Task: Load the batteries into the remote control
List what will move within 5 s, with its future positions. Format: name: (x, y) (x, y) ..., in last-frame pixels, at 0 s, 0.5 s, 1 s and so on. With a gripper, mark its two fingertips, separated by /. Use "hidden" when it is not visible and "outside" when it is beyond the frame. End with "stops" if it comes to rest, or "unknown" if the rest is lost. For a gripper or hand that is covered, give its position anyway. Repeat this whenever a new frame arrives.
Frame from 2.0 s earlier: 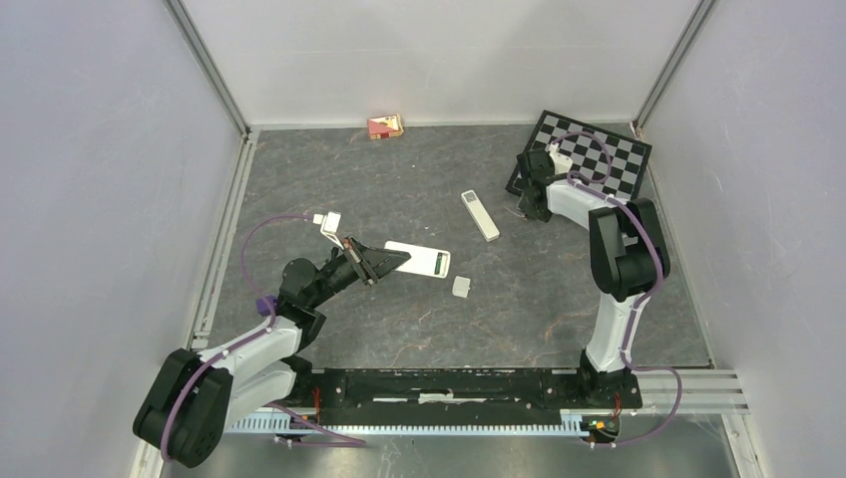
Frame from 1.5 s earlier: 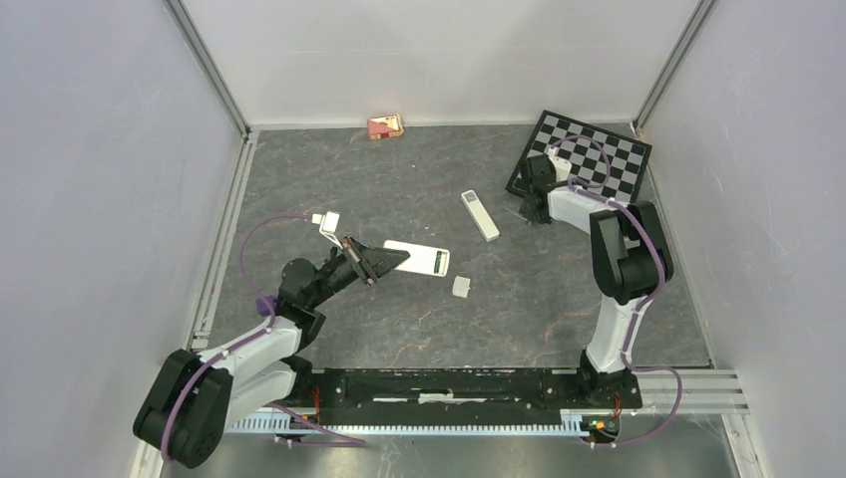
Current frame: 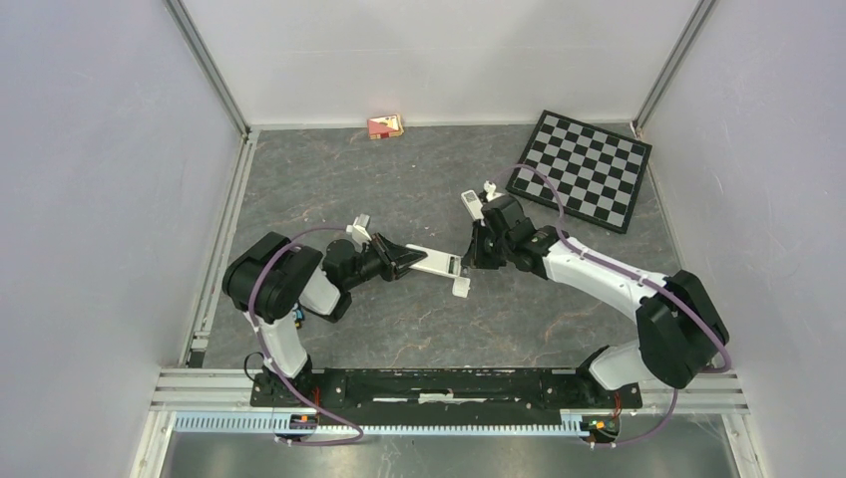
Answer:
white remote control: (431, 261) (431, 260) (431, 258) (430, 256) (434, 264) (439, 276) (438, 278) stops
robot's left gripper: (425, 256)/(426, 253) (425, 254)/(426, 251) (425, 252)/(426, 249) (425, 250)/(425, 248) (430, 258)/(430, 255) (433, 269)/(433, 265) (433, 273)/(434, 270) stops
robot's right gripper: (465, 261)/(465, 261) (459, 262)/(459, 262) (455, 262)/(458, 263) (448, 258)/(465, 262) (448, 255)/(476, 242) (448, 289)/(464, 272) (449, 296)/(460, 280) stops

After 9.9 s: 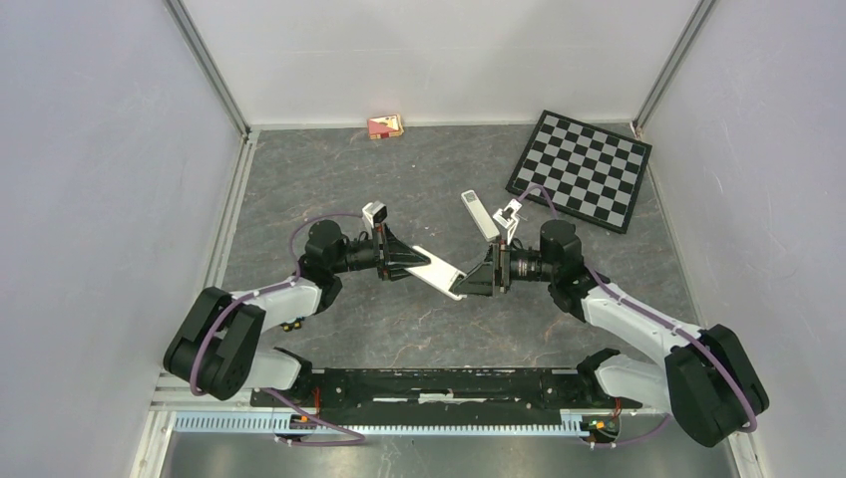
white remote control: (439, 272) (439, 267) (431, 263) (381, 258) (368, 264) (366, 264) (368, 264) (383, 258) (403, 249) (412, 243) (412, 243)
small white battery cover: hidden (461, 287) (461, 287) (461, 287) (461, 287) (461, 287) hidden hidden (435, 234) stops
robot's left gripper: (431, 264)/(431, 260) (429, 256)/(430, 254) (420, 255)/(422, 254) (376, 253)/(380, 252) (364, 260)/(369, 259) (363, 260)/(367, 259) (364, 260)/(368, 259) (379, 256)/(382, 254) (399, 239)/(400, 237) stops
robot's right gripper: (454, 289)/(462, 281) (458, 284)/(464, 271) (465, 261)/(479, 251) (451, 277)/(469, 273) (449, 280)/(457, 278) (454, 286)/(456, 285) (456, 285)/(456, 285) (456, 252)/(456, 252) (437, 238)/(437, 238) stops

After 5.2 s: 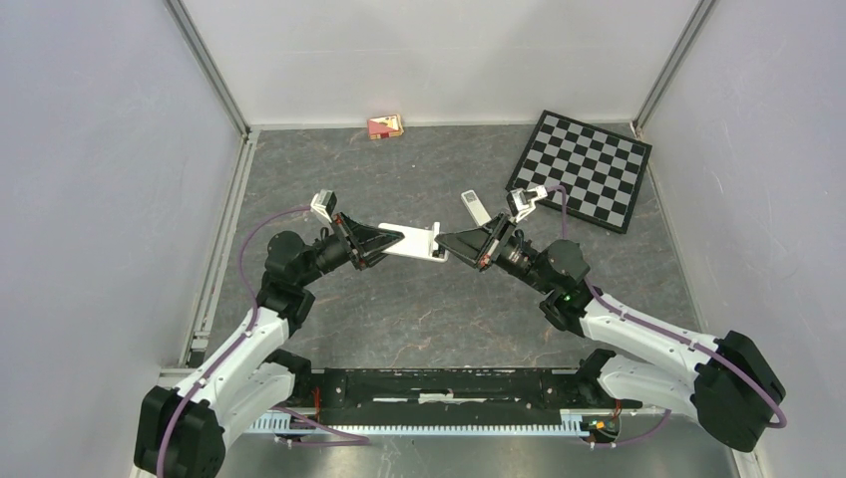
small white battery cover: (435, 235) (435, 235) (435, 233) (435, 232) (437, 235) (438, 238) (438, 239) (436, 238) (431, 230) (433, 236) (445, 267)
robot's left gripper: (403, 237)/(403, 234) (402, 234)/(402, 231) (402, 233)/(401, 230) (402, 233)/(401, 230) (401, 232)/(400, 229) (401, 234)/(400, 230) (401, 233)/(401, 230) (402, 234)/(401, 231) (401, 233)/(400, 230) (395, 221)/(394, 218) (414, 245)/(414, 244)
robot's right gripper: (436, 236)/(436, 236) (437, 236)/(437, 236) (437, 232)/(437, 232) (438, 233)/(438, 233) (442, 237)/(441, 240) (447, 238)/(446, 242) (451, 239)/(454, 250) (437, 234)/(441, 238) (435, 234)/(436, 236) (422, 217)/(425, 219) (439, 236)/(450, 225)

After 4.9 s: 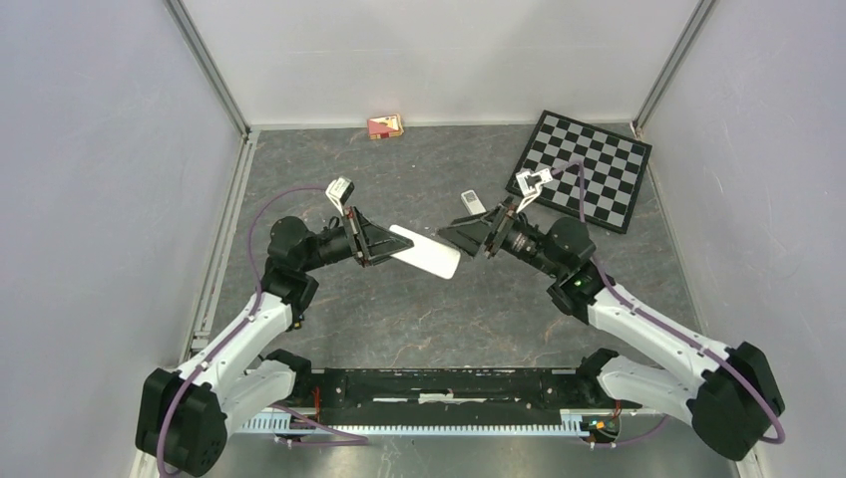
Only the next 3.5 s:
white remote control: (423, 251) (419, 263) (416, 261) hidden hidden hidden (446, 247) (446, 247)
small white battery cover: (447, 263) (439, 281) (436, 280) hidden hidden hidden hidden hidden
robot's left gripper: (413, 244)/(413, 242) (413, 253)/(413, 254) (410, 251)/(411, 257) (360, 226)/(387, 229) (336, 237)/(369, 235) (321, 238)/(356, 233) (308, 236)/(345, 233) (272, 241)/(312, 241)
robot's right gripper: (438, 231)/(450, 223) (437, 274)/(441, 250) (426, 269)/(426, 268) (442, 231)/(444, 229) (462, 240)/(465, 238) (445, 260)/(458, 244) (465, 247)/(500, 229) (608, 229)/(656, 242)

